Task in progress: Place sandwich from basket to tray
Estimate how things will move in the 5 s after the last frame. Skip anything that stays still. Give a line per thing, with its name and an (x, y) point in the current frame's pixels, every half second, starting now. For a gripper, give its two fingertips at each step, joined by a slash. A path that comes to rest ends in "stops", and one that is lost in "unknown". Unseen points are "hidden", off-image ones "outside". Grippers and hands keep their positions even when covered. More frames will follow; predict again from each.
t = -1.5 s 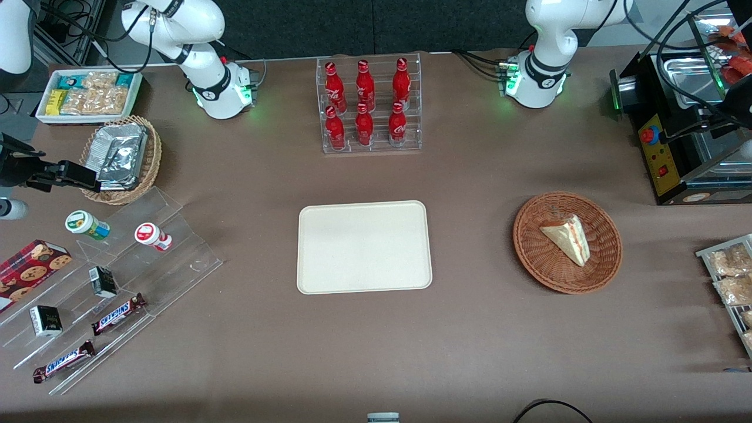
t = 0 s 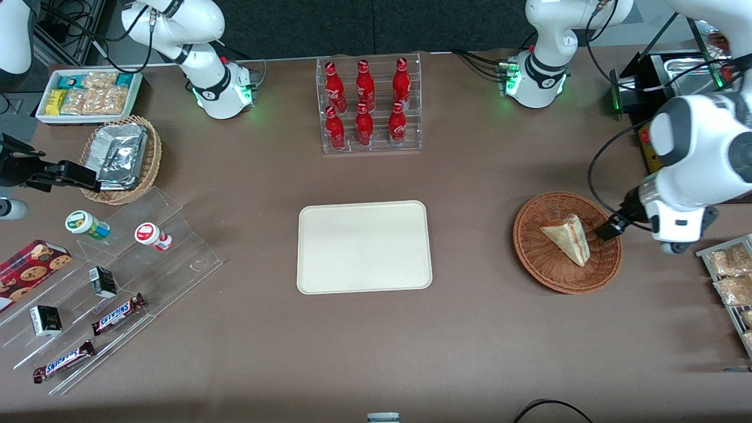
triangular sandwich: (569, 239) (569, 239) (569, 239) (569, 239) (573, 235) (531, 222) (480, 220) (426, 236) (401, 241) (390, 240) (384, 240)
gripper: (598, 232)/(623, 208) (579, 235)/(598, 212) (569, 235)/(587, 213) (559, 236)/(574, 218) (565, 228)/(572, 220) (545, 200)/(552, 196) (474, 194)/(481, 192) (415, 215)/(421, 213) (387, 222)/(393, 221) (384, 225)/(390, 224) (374, 231)/(402, 224)

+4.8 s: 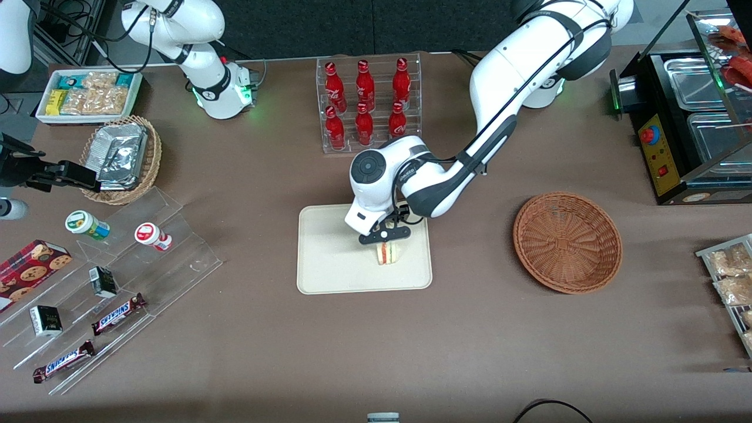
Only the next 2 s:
gripper: (377, 228)/(395, 225) (384, 222)/(418, 211) (464, 197)/(503, 175) (576, 171)/(623, 155) (658, 143)/(708, 133)

